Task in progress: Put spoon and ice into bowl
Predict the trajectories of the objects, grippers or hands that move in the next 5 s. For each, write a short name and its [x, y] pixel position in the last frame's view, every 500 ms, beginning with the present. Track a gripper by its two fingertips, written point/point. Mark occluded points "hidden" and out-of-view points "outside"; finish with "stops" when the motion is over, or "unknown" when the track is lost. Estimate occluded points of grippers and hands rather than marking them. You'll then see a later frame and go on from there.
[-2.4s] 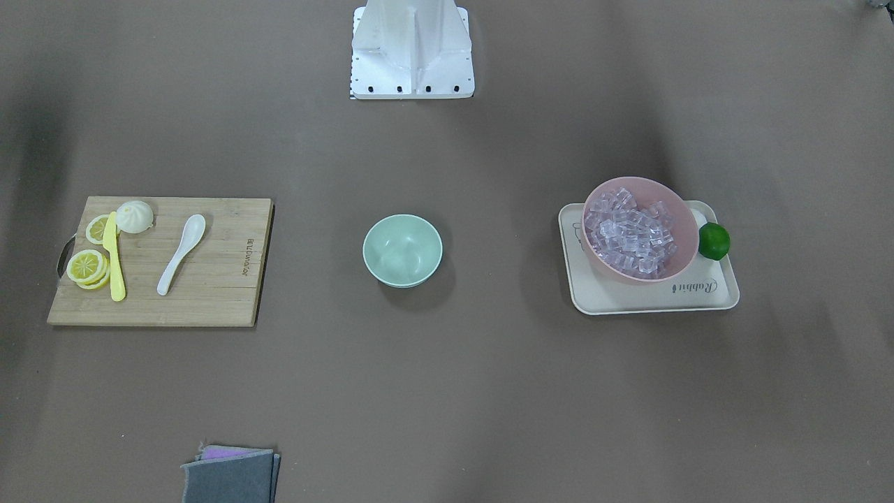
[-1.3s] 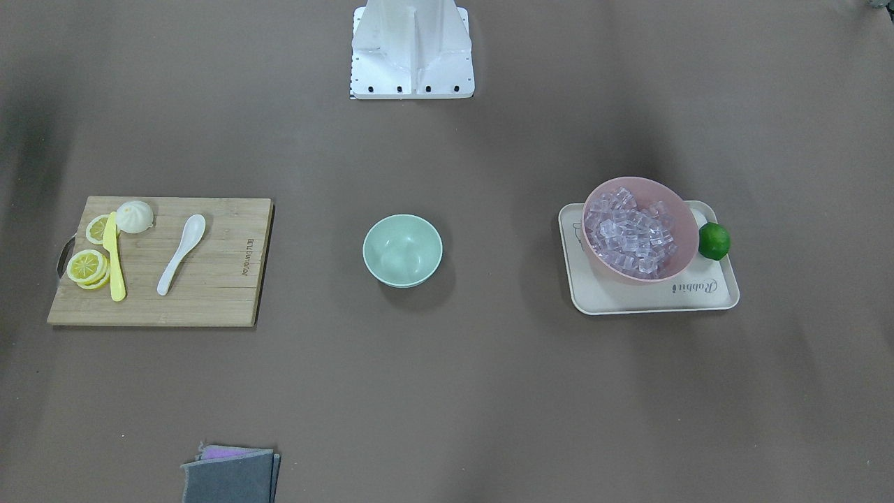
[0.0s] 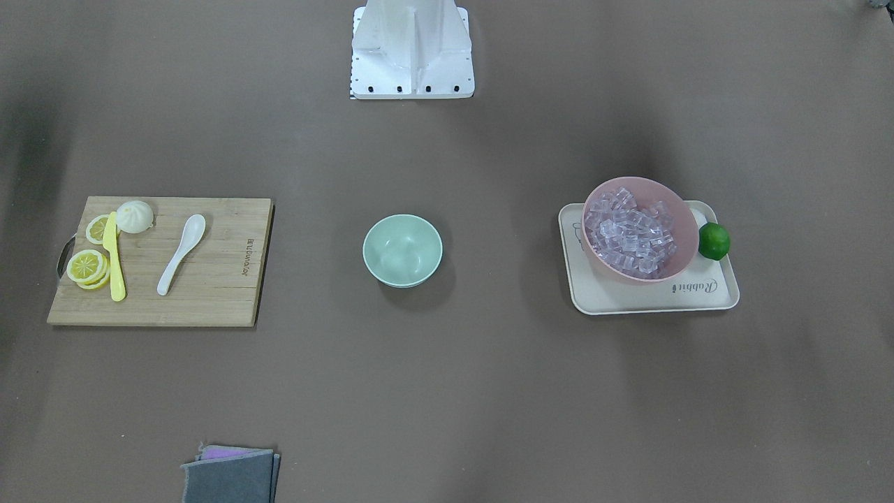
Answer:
white spoon: [183, 251] [183, 251] [183, 251] [183, 251] [183, 251] [183, 251] [191, 253] [223, 257] [255, 261] [289, 265] [327, 266]
robot's left gripper: outside outside outside/[892, 221] [867, 256]/[808, 239] [819, 269]/[760, 248] [796, 273]/[738, 253] [791, 272]/[734, 253] [788, 272]/[731, 252] [754, 272]/[703, 244] [715, 260]/[679, 230] [707, 247]/[678, 216]
robot's right gripper: outside outside outside [101, 255]/[48, 266] [182, 261]/[134, 264] [191, 265]/[159, 264] [188, 266]/[165, 265] [185, 266]/[176, 265] [226, 274]/[218, 272] [296, 283]/[289, 280] [342, 281]/[335, 276]

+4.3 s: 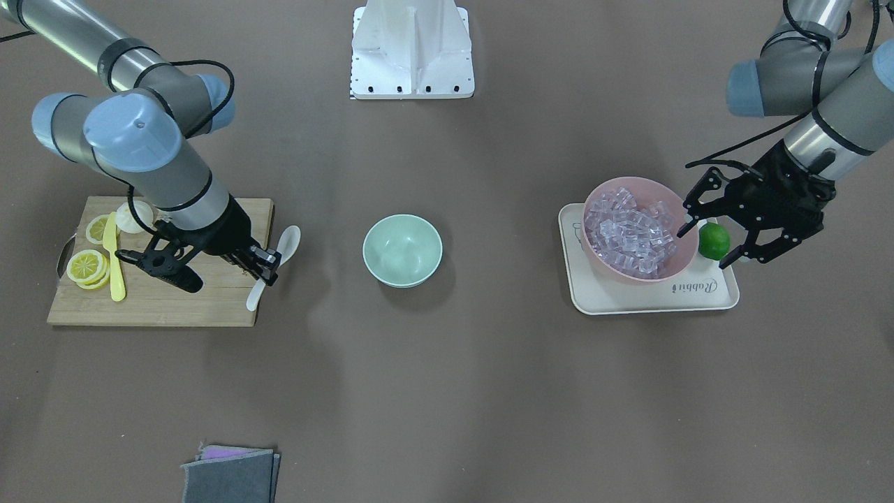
white spoon: [275, 264] [313, 266] [352, 267] [386, 268] [391, 263] stops
clear ice cube: [652, 231] [652, 231] [652, 231] [652, 231] [652, 231] [652, 231] [652, 231] [639, 226] [604, 221] [493, 218] [433, 222]
robot's left gripper: [722, 266]/[681, 235] [708, 252]/[676, 220] [700, 242]/[674, 211] [677, 240]/[655, 211] [665, 241]/[648, 214] [666, 243]/[651, 217] [659, 241]/[649, 223] [656, 236]/[649, 224] [623, 229]/[614, 216] [507, 221]/[497, 210] [415, 230]/[403, 219]
robot's right gripper: [273, 281]/[265, 278] [328, 284]/[321, 279] [365, 275]/[358, 271] [377, 277]/[363, 267] [377, 279]/[340, 254] [356, 256]/[319, 231] [345, 249]/[308, 224] [343, 246]/[306, 221] [315, 234]/[276, 212] [238, 239]/[194, 218] [145, 246]/[95, 228]

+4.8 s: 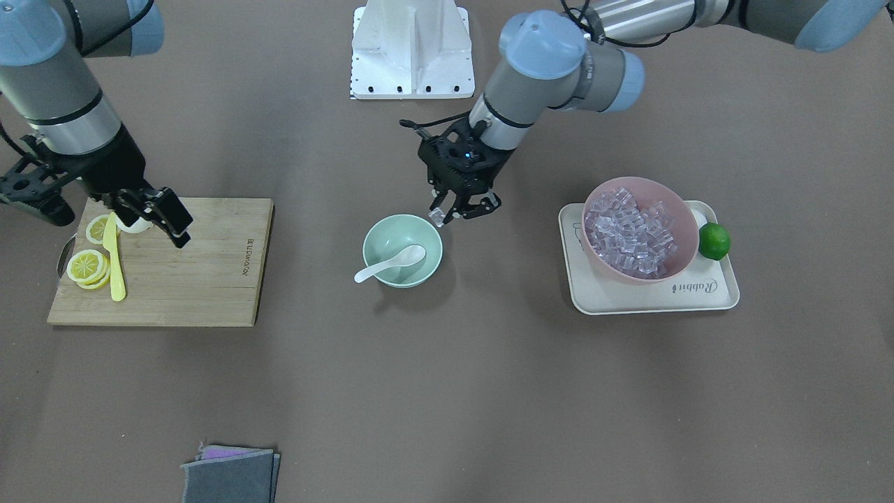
clear ice cube: [437, 217] [428, 227] [419, 238] [411, 247] stops
robot's left gripper: [448, 221]/[438, 210] [418, 241]/[391, 218] [479, 238]/[433, 210] [652, 233]/[594, 217] [824, 217]/[766, 217] outside/[845, 188] outside/[863, 189] outside/[864, 188] outside/[881, 188] outside/[879, 183] outside
robot's right gripper: [185, 243]/[137, 224] [131, 245]/[80, 228] [108, 240]/[54, 225] [50, 238]/outside outside outside outside outside outside stops

